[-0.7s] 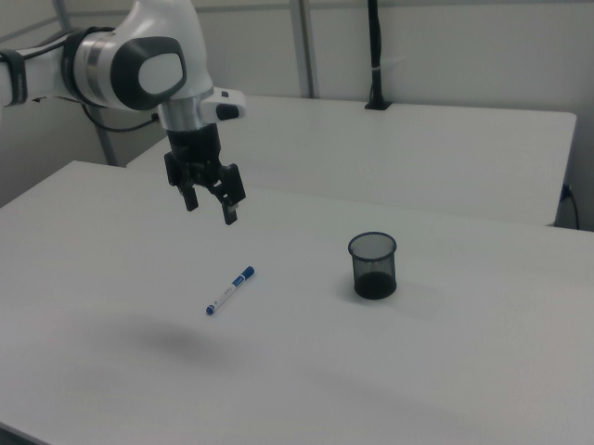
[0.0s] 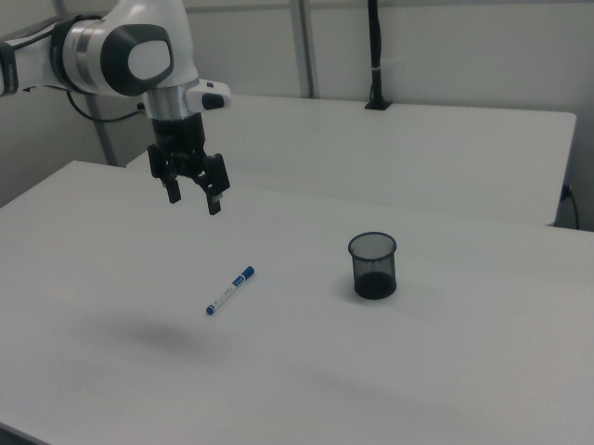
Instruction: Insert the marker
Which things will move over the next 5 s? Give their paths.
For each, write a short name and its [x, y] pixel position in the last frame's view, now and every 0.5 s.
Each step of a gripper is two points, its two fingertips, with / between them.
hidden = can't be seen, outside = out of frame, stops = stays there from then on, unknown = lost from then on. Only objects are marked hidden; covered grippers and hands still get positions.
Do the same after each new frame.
gripper: [215, 212]/[179, 202] [220, 214]/[184, 204] [243, 227]/[208, 217] [274, 251]/[241, 240] [277, 267]/[245, 258] [264, 279]/[242, 273] [262, 276]/[248, 273] [259, 271]/[250, 269] [259, 260]/[252, 258] [263, 269]/[245, 264] [250, 274]/[239, 272]

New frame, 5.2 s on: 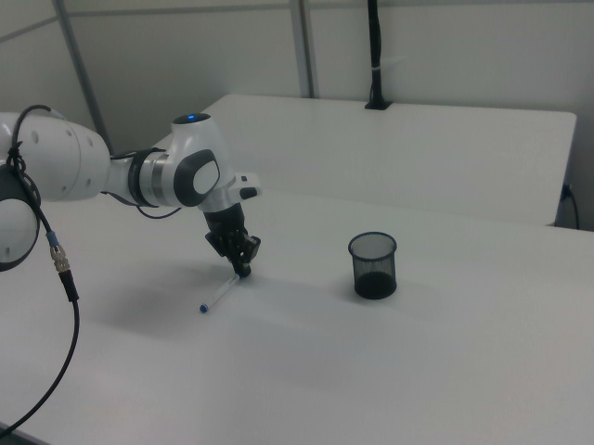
blue and white marker: [225, 289] [231, 265] [256, 236] [315, 199] [360, 182] [370, 210] [379, 238] [381, 254] stops
gripper: [247, 274]/[241, 272] [247, 272]/[241, 271] [276, 220]/[270, 218] [345, 171]/[339, 169] [392, 145]/[386, 141] [422, 185]/[416, 180] [417, 215]/[411, 211] [413, 214]/[391, 199] [356, 210]/[332, 188] [253, 216]/[230, 201] [214, 215]/[183, 201]

